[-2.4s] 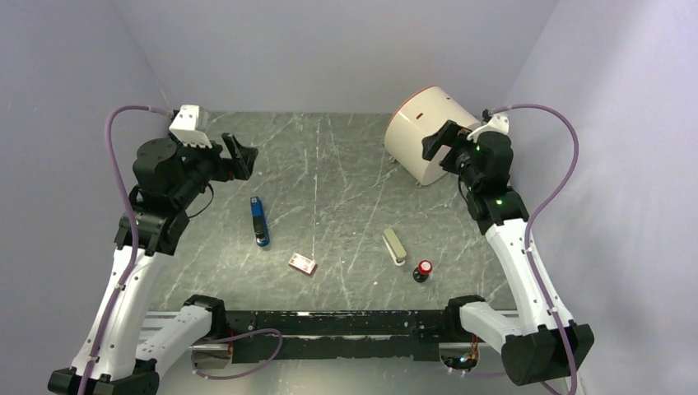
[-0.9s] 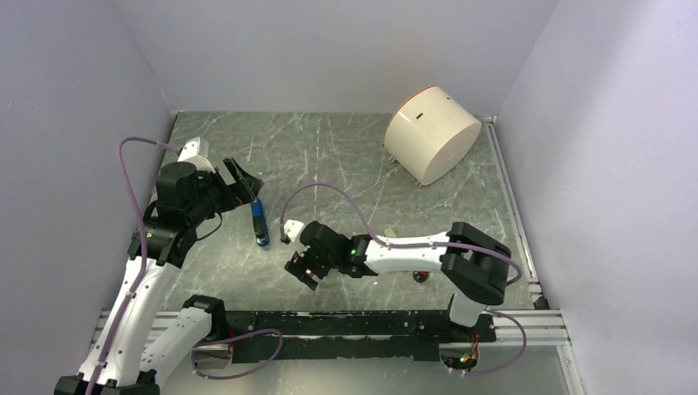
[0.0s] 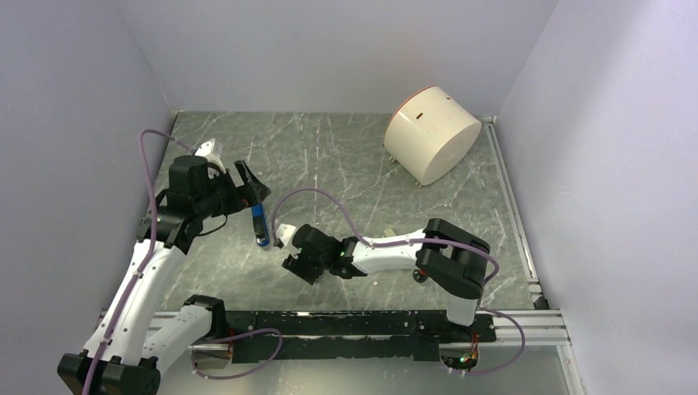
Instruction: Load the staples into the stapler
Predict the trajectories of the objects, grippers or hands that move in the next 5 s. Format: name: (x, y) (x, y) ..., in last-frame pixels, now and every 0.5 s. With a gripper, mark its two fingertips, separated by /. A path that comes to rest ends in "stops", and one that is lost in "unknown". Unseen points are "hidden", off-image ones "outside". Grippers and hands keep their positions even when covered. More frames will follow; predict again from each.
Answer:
red and white staple box: hidden (312, 245) (317, 228) (318, 223) (317, 223) (316, 223) (315, 222) (313, 221) stops
robot's left gripper: (242, 199)/(268, 190) (255, 201)/(280, 191) (274, 200)/(293, 190) (286, 204)/(295, 199) (301, 217)/(309, 214) (307, 218)/(310, 217) (307, 218)/(310, 217) (303, 217)/(309, 214) stops
robot's right gripper: (299, 273)/(307, 256) (312, 249)/(317, 239) (319, 228)/(324, 211) (320, 229)/(323, 216) (319, 227)/(321, 217) (318, 226)/(320, 217) (317, 227)/(319, 217) (314, 225)/(316, 215) (309, 224)/(312, 212) stops

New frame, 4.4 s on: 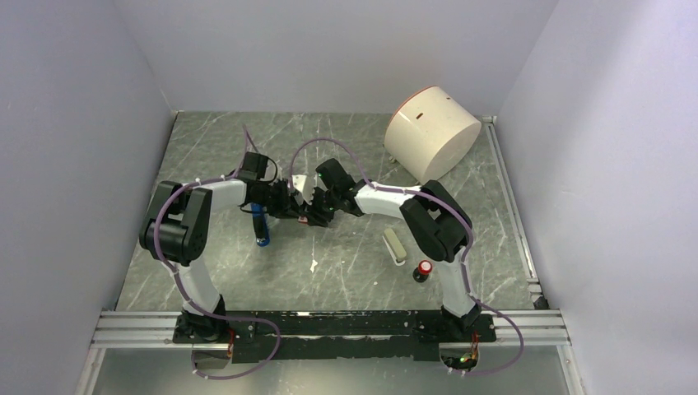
robot's right gripper: (309, 224)/(311, 213) (307, 223)/(310, 213) (316, 223)/(324, 203) (327, 231)/(331, 211) (323, 223)/(325, 212) stops

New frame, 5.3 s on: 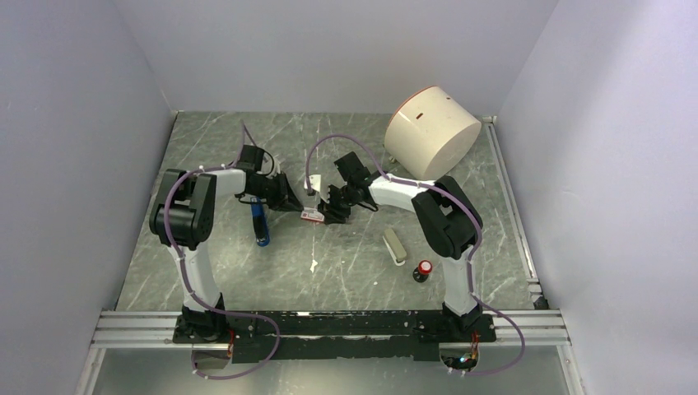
robot's left gripper: (302, 210)/(303, 209) (301, 210)/(304, 208) (299, 208)/(300, 207) (304, 211)/(307, 210) (306, 211)/(306, 211) (298, 208)/(299, 208) (284, 206)/(297, 200) (262, 188)/(281, 183) (259, 204)/(279, 199) (262, 207)/(281, 203) (263, 209)/(282, 205)
robot's right gripper: (326, 222)/(326, 213) (326, 222)/(327, 212) (327, 221)/(327, 212) (327, 222)/(327, 212) (326, 221)/(327, 212) (327, 220)/(327, 212) (325, 224)/(330, 205) (323, 183)/(342, 173) (323, 204)/(344, 201) (324, 208)/(340, 207) (330, 212)/(339, 211)

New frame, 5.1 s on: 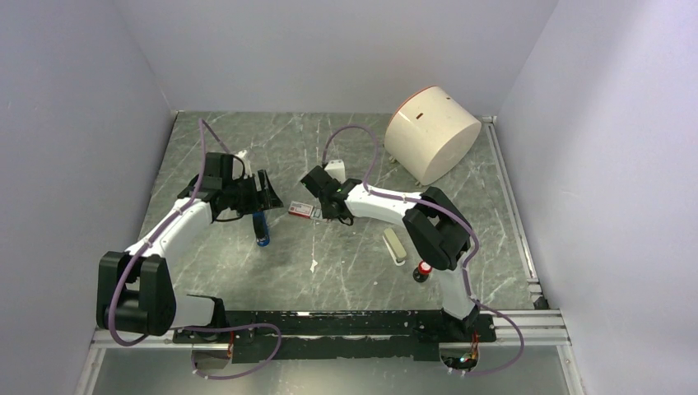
red and white staple box: (301, 210) (301, 210) (301, 211) (301, 211) (302, 211) (302, 208) (302, 205) (300, 199) (296, 192) stops
inner tray of silver staples: (320, 214) (320, 214) (321, 215) (322, 216) (322, 216) (324, 215) (327, 214) (332, 211) (338, 208) stops
robot's left gripper: (263, 209)/(282, 205) (269, 215)/(286, 209) (282, 210)/(296, 205) (290, 212)/(298, 208) (289, 209)/(299, 205) (291, 211)/(297, 208) (295, 208)/(295, 208) (287, 189)/(289, 188) (272, 178)/(287, 174) (222, 179)/(250, 173) (209, 207)/(240, 199)
robot's right gripper: (331, 212)/(338, 211) (336, 214)/(338, 214) (336, 213)/(341, 213) (336, 214)/(337, 215) (335, 214)/(336, 214) (335, 214)/(336, 214) (338, 215)/(338, 215) (351, 210)/(351, 210) (349, 199)/(364, 199) (310, 215)/(329, 209) (295, 225)/(322, 215)

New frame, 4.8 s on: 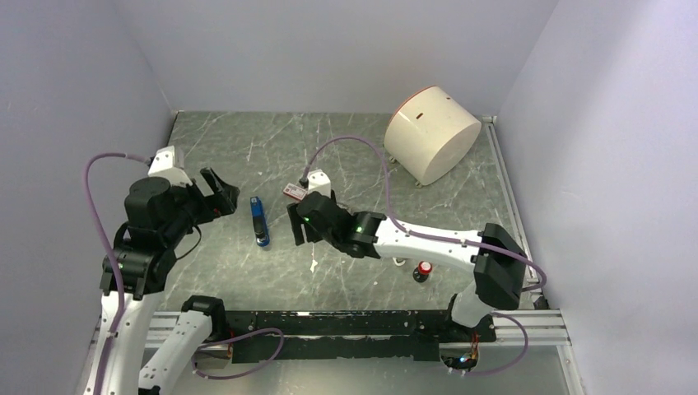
blue stapler: (260, 222) (260, 222) (260, 222) hidden hidden (294, 224) (293, 224) (292, 227) (294, 228) (297, 227) (298, 220)
robot's left gripper: (205, 197)/(237, 188) (207, 217)/(236, 206) (203, 243)/(227, 229) (197, 244)/(221, 227) (214, 244)/(237, 227) (258, 246)/(272, 236) (283, 249)/(294, 244) (286, 245)/(293, 241) (291, 243)/(292, 243) stops
robot's right gripper: (294, 227)/(317, 218) (283, 246)/(312, 234) (254, 248)/(280, 238) (252, 235)/(266, 230) (270, 234)/(278, 230) (294, 234)/(303, 232) (296, 235)/(304, 235) (296, 238)/(304, 238) (299, 238)/(307, 238) (308, 219)/(316, 218) (312, 197)/(320, 196)

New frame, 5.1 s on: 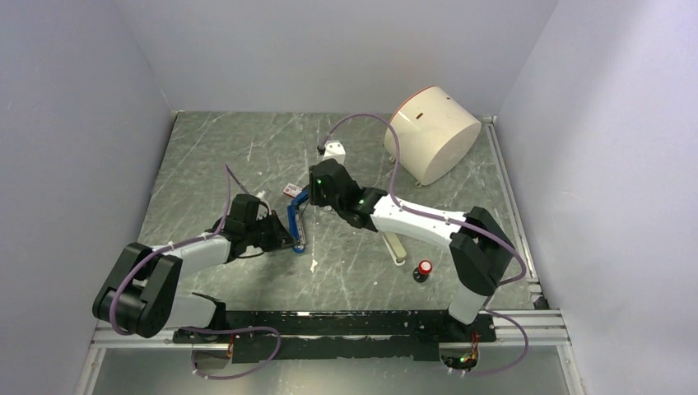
blue stapler: (299, 218) (301, 211) (300, 213) (301, 221) (299, 223) (298, 222) (292, 219) (280, 210) (274, 204) stops
robot's left gripper: (295, 243)/(296, 243) (296, 244)/(297, 244) (296, 245)/(297, 245) (297, 245)/(298, 244) (294, 247)/(297, 246) (289, 249)/(294, 247) (261, 234)/(272, 228) (223, 214)/(238, 204) (204, 213)/(227, 198) (231, 205)/(257, 197) (256, 215)/(280, 211)
robot's right gripper: (311, 188)/(319, 186) (309, 166)/(317, 165) (297, 177)/(316, 174) (294, 203)/(312, 200) (295, 212)/(308, 210) (292, 214)/(299, 212) (287, 216)/(293, 214) (276, 207)/(282, 207) (270, 212)/(291, 209) (338, 198)/(365, 196) (383, 231)/(412, 229)

